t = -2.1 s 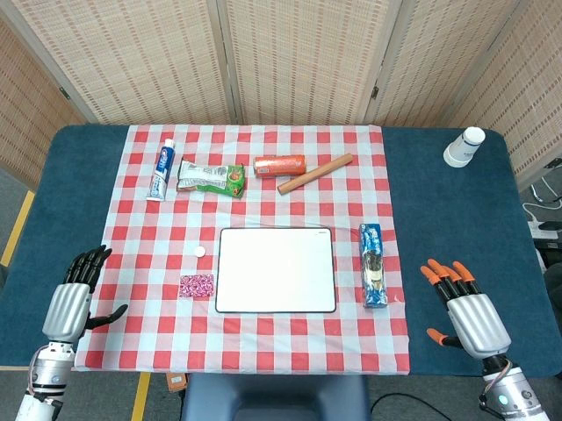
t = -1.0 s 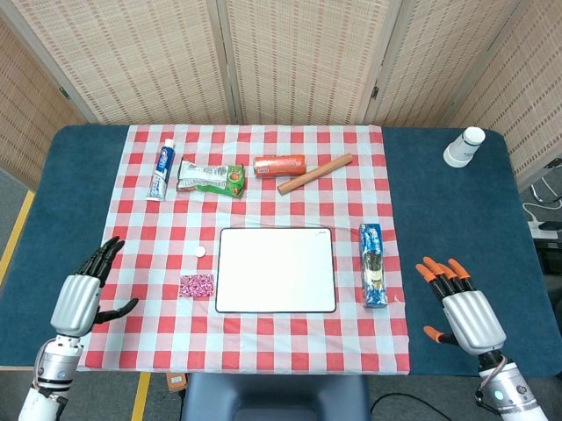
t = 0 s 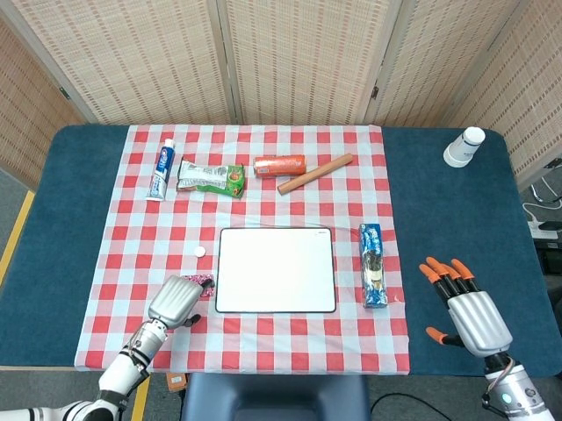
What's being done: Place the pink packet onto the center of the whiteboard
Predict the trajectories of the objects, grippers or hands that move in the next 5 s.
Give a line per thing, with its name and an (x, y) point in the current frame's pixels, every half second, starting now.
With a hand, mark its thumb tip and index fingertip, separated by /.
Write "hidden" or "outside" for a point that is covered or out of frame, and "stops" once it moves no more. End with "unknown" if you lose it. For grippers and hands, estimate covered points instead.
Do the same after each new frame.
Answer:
pink patterned packet: (197, 286) (197, 286) (197, 286) (197, 286) (197, 286) (197, 286) (197, 286) (197, 286) (197, 287) (204, 286) (233, 279)
left robot hand: (199, 317)/(212, 283) (198, 306)/(207, 271) (190, 299)/(194, 264) (198, 302)/(200, 267) (199, 302)/(202, 267) (200, 303)/(203, 268) (199, 303)/(202, 269) (199, 300)/(200, 272) (198, 299)/(200, 274) (205, 297)/(206, 273) (232, 291)/(236, 265)

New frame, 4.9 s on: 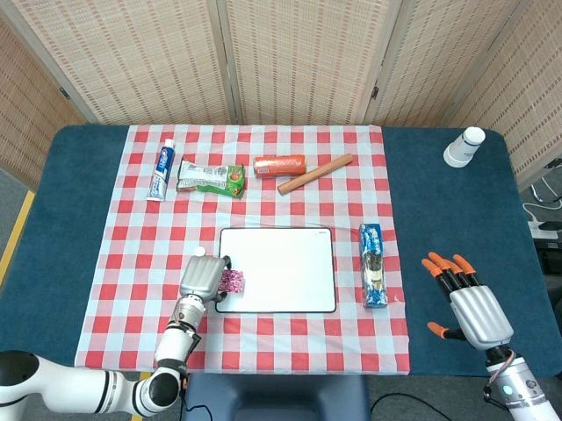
pink patterned packet: (227, 281) (259, 272) (268, 269) stops
left robot hand: (226, 293)/(229, 267) (256, 284)/(261, 259) (266, 280)/(270, 252) (254, 276)/(259, 246) (219, 265)/(223, 239) (204, 261)/(207, 240) (203, 260)/(204, 243) (200, 259)/(202, 244) (199, 259)/(200, 245) (200, 258)/(201, 244) (209, 257)/(210, 243)

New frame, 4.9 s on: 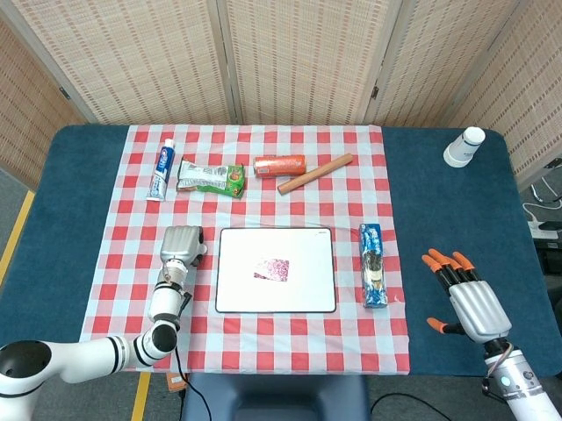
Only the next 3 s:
small round white magnet: (202, 249) (239, 255) (272, 268) (280, 268) stops
left robot hand: (201, 256)/(202, 242) (238, 263)/(241, 247) (271, 276)/(276, 260) (278, 277)/(283, 261) (277, 276)/(281, 254) (266, 267)/(269, 244) (247, 256)/(245, 245)

